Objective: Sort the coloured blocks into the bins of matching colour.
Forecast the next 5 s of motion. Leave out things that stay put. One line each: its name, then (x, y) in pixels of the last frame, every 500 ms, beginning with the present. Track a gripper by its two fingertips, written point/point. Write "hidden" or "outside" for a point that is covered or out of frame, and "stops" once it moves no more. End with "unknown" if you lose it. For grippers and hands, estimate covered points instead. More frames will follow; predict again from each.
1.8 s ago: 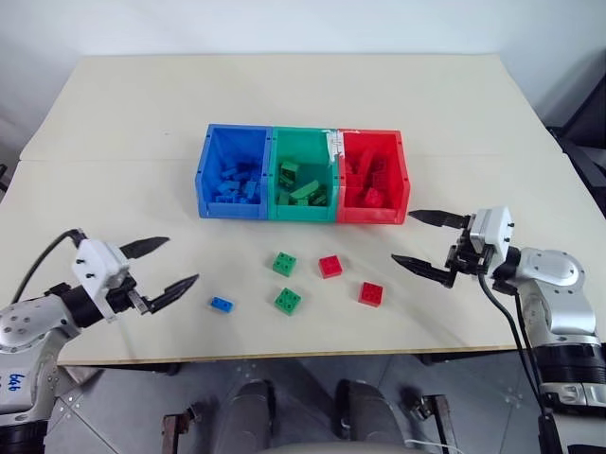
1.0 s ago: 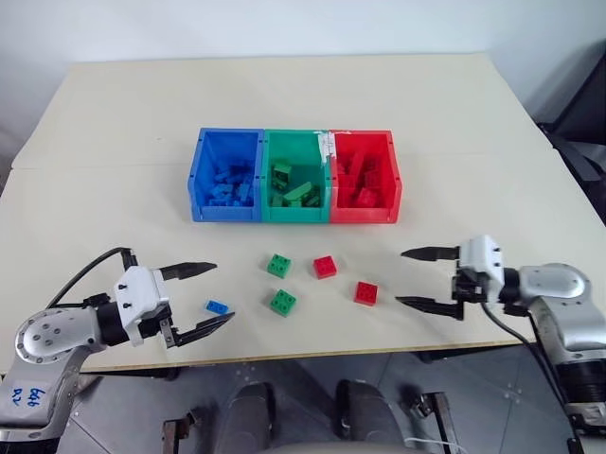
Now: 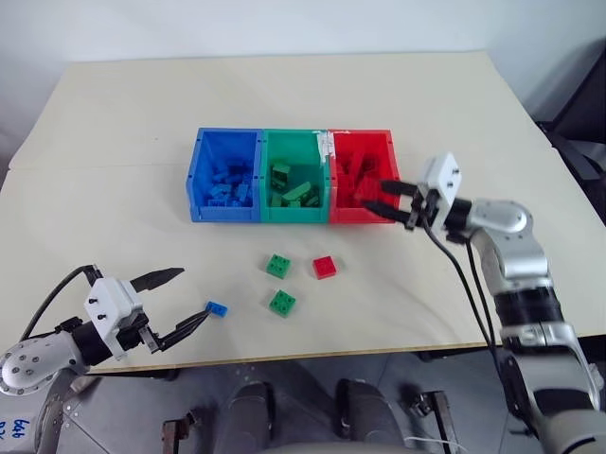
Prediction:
red square block: (369, 189) (370, 171) (359, 179) (357, 180) (359, 180) (359, 179) (358, 179) (356, 179) (361, 179) (366, 180) (370, 180)
red square block: (324, 268) (324, 268) (318, 268) (318, 266) (319, 263) (329, 234) (343, 196) (352, 166) (357, 166) (363, 166) (367, 166)
green square block: (282, 304) (282, 305) (277, 305) (277, 305) (278, 305) (277, 306) (277, 306) (276, 306) (280, 305) (283, 304) (284, 271)
left gripper: (185, 270)/(211, 309) (202, 265)/(229, 306) (229, 265)/(247, 310) (221, 267)/(241, 312) (206, 270)/(229, 313) (199, 270)/(223, 311) (189, 268)/(214, 307) (175, 274)/(200, 313) (229, 280)/(246, 322) (284, 285)/(292, 330) (294, 257)/(301, 289)
right gripper: (378, 184)/(361, 202) (396, 153)/(376, 188) (444, 222)/(432, 265) (405, 243)/(399, 279) (342, 249)/(341, 275) (337, 234)/(335, 260) (378, 224)/(374, 261) (419, 242)/(417, 288) (417, 246)/(414, 292) (415, 250)/(411, 296) (412, 245)/(406, 291)

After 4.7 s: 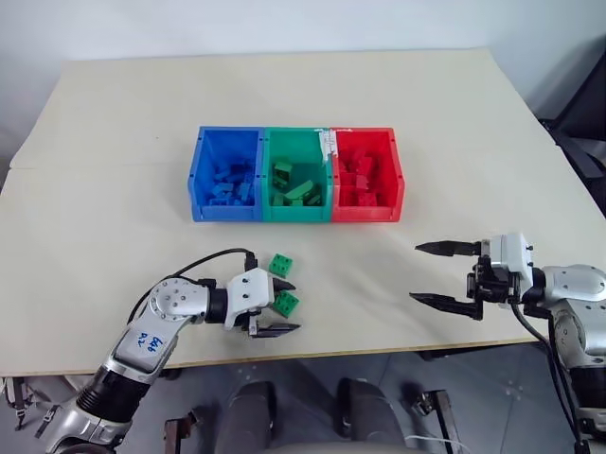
green square block: (285, 304) (283, 250) (296, 163) (296, 169) (294, 177) (293, 183) stops
green square block: (280, 265) (283, 265) (285, 265) (284, 265) (283, 265) (282, 265) (282, 265) (291, 237) (312, 167) (294, 174) (290, 183)
left gripper: (296, 288)/(301, 326) (292, 236)/(301, 264) (300, 150)/(317, 170) (258, 186)/(276, 213) (204, 232)/(224, 267) (190, 259)/(210, 301) (268, 251)/(277, 294) (291, 226)/(297, 258) (303, 165)/(316, 182) (290, 148)/(313, 182) (176, 238)/(198, 277)
right gripper: (415, 248)/(409, 294) (411, 243)/(403, 289) (419, 228)/(403, 270) (415, 227)/(402, 271) (404, 239)/(399, 287) (402, 244)/(400, 293) (422, 247)/(416, 296) (438, 239)/(424, 287) (447, 209)/(422, 253) (450, 204)/(424, 246) (400, 234)/(394, 281)

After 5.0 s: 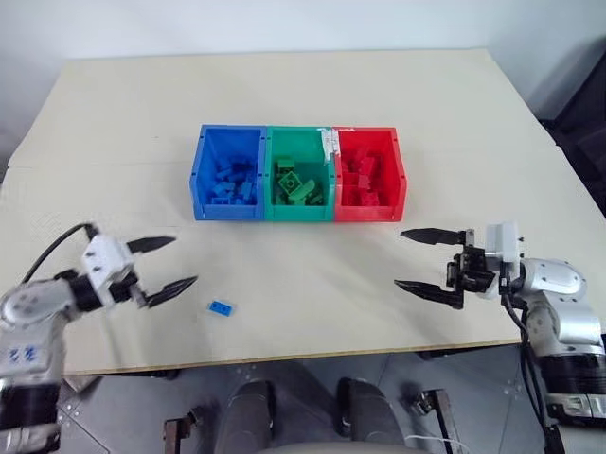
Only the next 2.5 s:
small blue block: (221, 308) (219, 309) (217, 309) (220, 278) (222, 225) (225, 172)
left gripper: (176, 238)/(198, 277) (182, 270)/(197, 307) (215, 289)/(218, 324) (225, 262)/(230, 287) (228, 208)/(241, 230) (232, 153)/(253, 173)
right gripper: (400, 234)/(394, 281) (394, 247)/(392, 297) (395, 263)/(396, 314) (400, 251)/(397, 301) (408, 230)/(398, 277) (416, 209)/(399, 253)

